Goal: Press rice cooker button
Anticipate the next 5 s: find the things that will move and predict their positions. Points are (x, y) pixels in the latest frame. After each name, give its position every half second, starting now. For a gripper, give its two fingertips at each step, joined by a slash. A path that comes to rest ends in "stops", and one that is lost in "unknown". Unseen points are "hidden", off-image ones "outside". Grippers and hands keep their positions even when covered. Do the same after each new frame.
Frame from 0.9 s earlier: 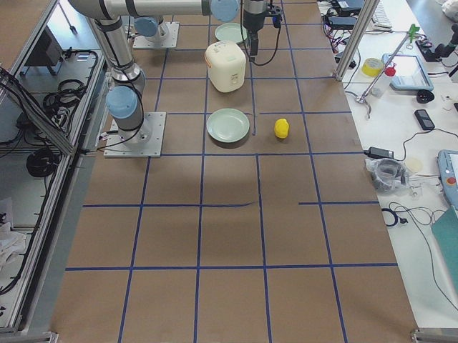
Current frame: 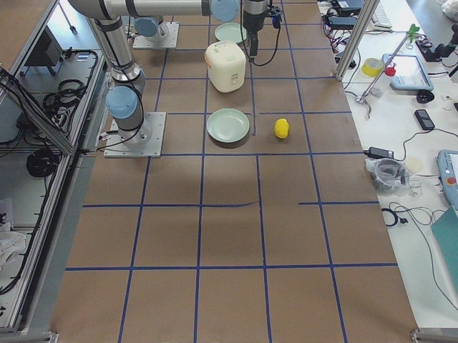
robot gripper: (252, 61)/(252, 59) (252, 60)/(252, 59) (251, 60)/(251, 59) (249, 58)/(249, 56) (246, 54)/(246, 53) (241, 50)/(241, 49) (237, 50)/(237, 48) (235, 52)/(235, 51) (233, 54)/(233, 53) (231, 56)/(231, 54) (233, 52)/(233, 51)

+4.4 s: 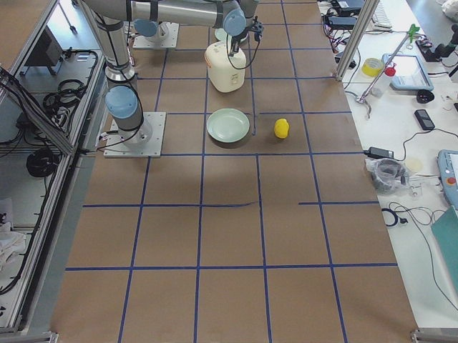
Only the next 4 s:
cream rice cooker: (225, 66) (225, 65) (225, 65) (225, 64) (225, 59) (224, 54) stops
robot gripper: (231, 56)/(231, 55) (233, 53)/(233, 51) (235, 49)/(235, 48) (238, 46)/(238, 45) (246, 52)/(246, 50) (254, 57)/(254, 56) stops

